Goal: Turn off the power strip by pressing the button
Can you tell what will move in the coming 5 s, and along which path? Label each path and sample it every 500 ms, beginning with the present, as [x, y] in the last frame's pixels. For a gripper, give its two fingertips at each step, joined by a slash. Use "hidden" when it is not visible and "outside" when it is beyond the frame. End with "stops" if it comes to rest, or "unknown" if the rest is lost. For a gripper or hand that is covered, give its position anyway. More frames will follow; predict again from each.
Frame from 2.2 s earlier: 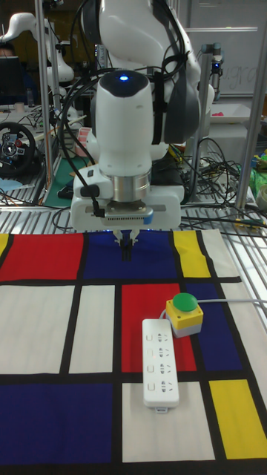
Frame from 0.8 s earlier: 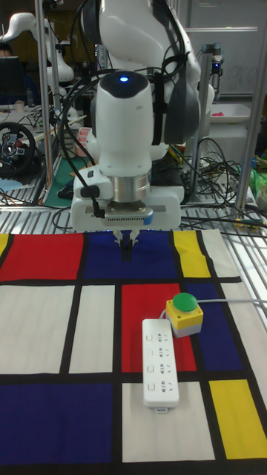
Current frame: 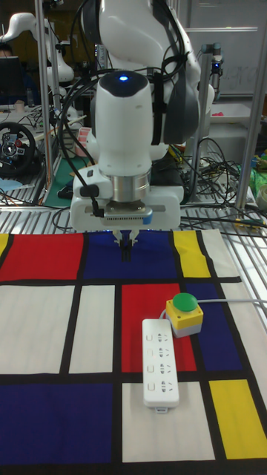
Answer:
robot gripper: [123, 261]/[129, 261] [123, 261]/[129, 261] [123, 261]/[129, 261] [120, 268]/[126, 268] [120, 275]/[126, 275] [123, 282]/[128, 282] [125, 288]/[131, 288] [126, 289]/[131, 290] [125, 289]/[131, 289] [125, 289]/[131, 289] [128, 299]/[133, 300]

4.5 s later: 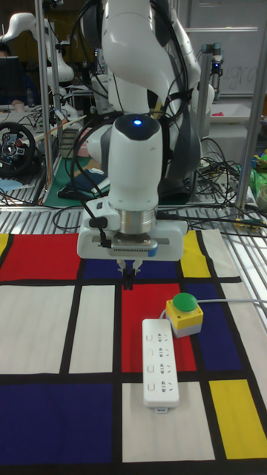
robot gripper: [125, 289]/[131, 289] [128, 299]/[133, 300] [131, 309]/[136, 310] [133, 320]/[138, 320] [134, 330]/[139, 330] [136, 339]/[141, 339] [135, 344]/[145, 345] [128, 344]/[151, 346] [122, 344]/[157, 347] [119, 346]/[160, 349] [118, 348]/[161, 352]

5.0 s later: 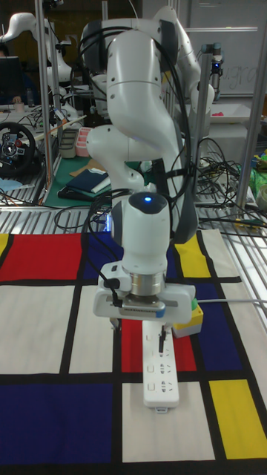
robot gripper: [118, 348]/[161, 352] [115, 346]/[158, 350] [113, 344]/[155, 348] [111, 344]/[152, 348] [111, 345]/[151, 349] [109, 346]/[150, 350] [108, 348]/[149, 352] [108, 349]/[149, 353] stops

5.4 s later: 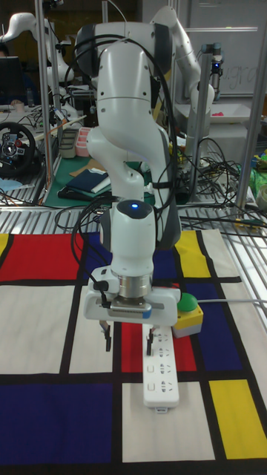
robot gripper: [108, 351]/[149, 355] [108, 352]/[149, 356] [108, 352]/[149, 355] [111, 347]/[152, 351] [112, 340]/[154, 344] [112, 332]/[155, 336] [110, 324]/[154, 328] [105, 310]/[150, 313] [101, 295]/[145, 297] [98, 281]/[143, 282] [101, 272]/[146, 274]

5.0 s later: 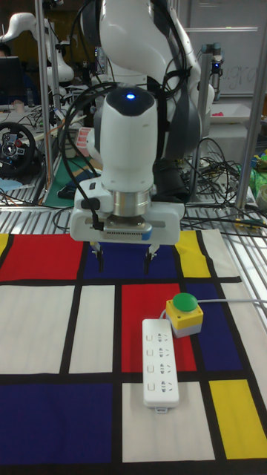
robot gripper: [101, 272]/[146, 274] [98, 266]/[143, 267] [96, 262]/[141, 263] [93, 260]/[138, 261] [90, 258]/[135, 259] [88, 256]/[132, 258] [90, 256]/[127, 257] [99, 256]/[118, 257] [105, 256]/[113, 256] stops

